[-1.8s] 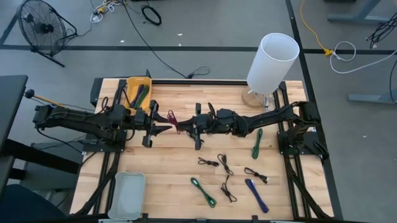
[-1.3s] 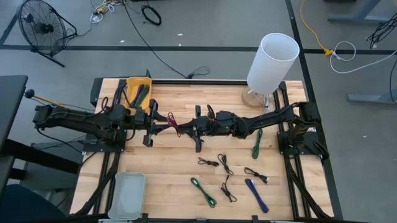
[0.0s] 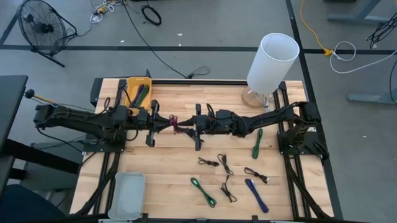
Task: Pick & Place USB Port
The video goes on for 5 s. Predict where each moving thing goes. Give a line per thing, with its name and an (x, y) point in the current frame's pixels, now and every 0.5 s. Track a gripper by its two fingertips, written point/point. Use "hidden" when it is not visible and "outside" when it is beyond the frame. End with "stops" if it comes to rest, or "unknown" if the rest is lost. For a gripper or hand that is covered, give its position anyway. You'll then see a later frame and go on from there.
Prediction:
maroon coiled cable: (174, 125) (157, 105) (139, 86) hidden hidden hidden hidden (145, 82) stops
robot's left gripper: (174, 123)/(174, 123) (156, 97)/(156, 97) (138, 85)/(138, 85) (134, 84)/(134, 84) (136, 85)/(136, 85) (134, 84)/(138, 86) (134, 82)/(140, 84) (157, 88)/(162, 92) (165, 106)/(166, 112) (167, 126)/(166, 134) (167, 125)/(166, 134)
robot's right gripper: (176, 129)/(176, 125) (176, 130)/(176, 126) (176, 130)/(176, 126) (176, 131)/(177, 127) (177, 132)/(177, 127) (177, 132)/(177, 127) (177, 132)/(177, 127) (177, 132)/(177, 128) (177, 132)/(177, 128) (177, 131)/(177, 127) (184, 127)/(185, 123)

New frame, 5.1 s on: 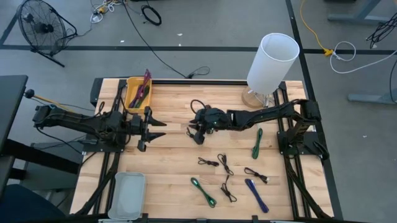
black cable with red strap: hidden hidden hidden hidden (206, 122) (195, 121) (189, 133) (182, 133) (175, 130) stops
robot's right gripper: (189, 125)/(190, 122) (210, 120)/(212, 118) (208, 124)/(213, 120) (210, 128)/(215, 125) (206, 124)/(207, 124) (197, 120)/(198, 119) (190, 135)/(190, 133) (178, 129)/(178, 127) (174, 131)/(174, 129) stops

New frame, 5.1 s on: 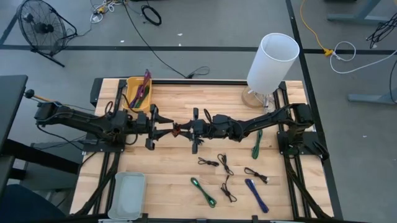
black cable with red strap: (176, 129) (176, 127) (177, 127) (170, 124) (157, 137) (144, 153) (138, 164) (131, 180) (128, 189) stops
robot's left gripper: (174, 122)/(173, 131) (175, 121)/(175, 129) (177, 124)/(177, 126) (173, 121)/(173, 123) (157, 125)/(156, 126) (146, 152)/(146, 152) (142, 163)/(142, 164) (133, 177)/(133, 178) (127, 189)/(128, 190) stops
robot's right gripper: (174, 130)/(174, 128) (174, 128)/(174, 126) (174, 129)/(174, 127) (173, 133)/(174, 123) (174, 131)/(175, 122) (174, 127)/(175, 119) (174, 125)/(176, 117) (174, 124)/(176, 116) (174, 122)/(176, 114) stops

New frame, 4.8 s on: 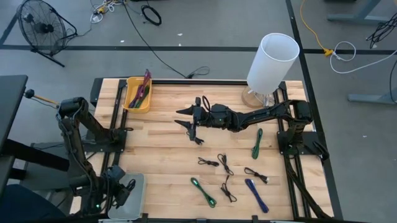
robot's left gripper: (126, 190)/(129, 192) (126, 189)/(129, 192) (123, 186)/(128, 190) (129, 168)/(133, 172) (142, 123)/(145, 128) (133, 99)/(137, 103) (139, 106)/(143, 110) (158, 118)/(160, 119) (177, 129)/(177, 129) (177, 131)/(177, 132) (176, 128)/(176, 128)
robot's right gripper: (175, 121)/(176, 112) (175, 121)/(176, 112) (175, 121)/(176, 112) (175, 121)/(176, 113) (175, 121)/(176, 113) (174, 120)/(176, 112) (174, 120)/(176, 112) (174, 120)/(176, 112) (175, 120)/(176, 111) (175, 120)/(177, 112) (180, 128)/(182, 121)

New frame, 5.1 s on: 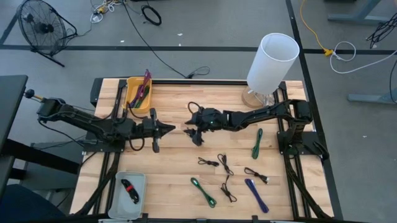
thin black USB cable: (195, 137) (195, 137) (195, 137) (196, 137) (194, 138) (191, 131) (186, 130) (183, 130) (180, 131) stops
robot's right gripper: (184, 131)/(185, 124) (196, 140)/(199, 134) (195, 139)/(197, 133) (195, 141)/(197, 135) (196, 139)/(196, 138) (192, 132)/(192, 132) (186, 130)/(186, 130) (180, 130)/(180, 130) (178, 131)/(178, 131) stops

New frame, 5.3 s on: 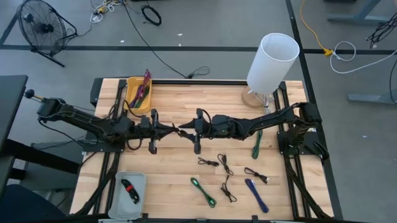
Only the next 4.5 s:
thin black USB cable: (179, 131) (173, 138) (143, 167) (128, 193) stops
robot's left gripper: (175, 129)/(175, 129) (173, 135)/(173, 135) (145, 162)/(145, 162) (129, 186)/(129, 186) (122, 189)/(126, 191) (146, 180)/(147, 184) (178, 130)/(180, 136) (186, 123)/(187, 129) stops
robot's right gripper: (178, 134)/(178, 127) (191, 137)/(192, 128) (194, 135)/(195, 126) (194, 133)/(195, 125) (194, 133)/(194, 124) (193, 133)/(194, 124) (193, 133)/(193, 124) (192, 133)/(193, 124) (200, 136)/(201, 127) (241, 157)/(244, 150)

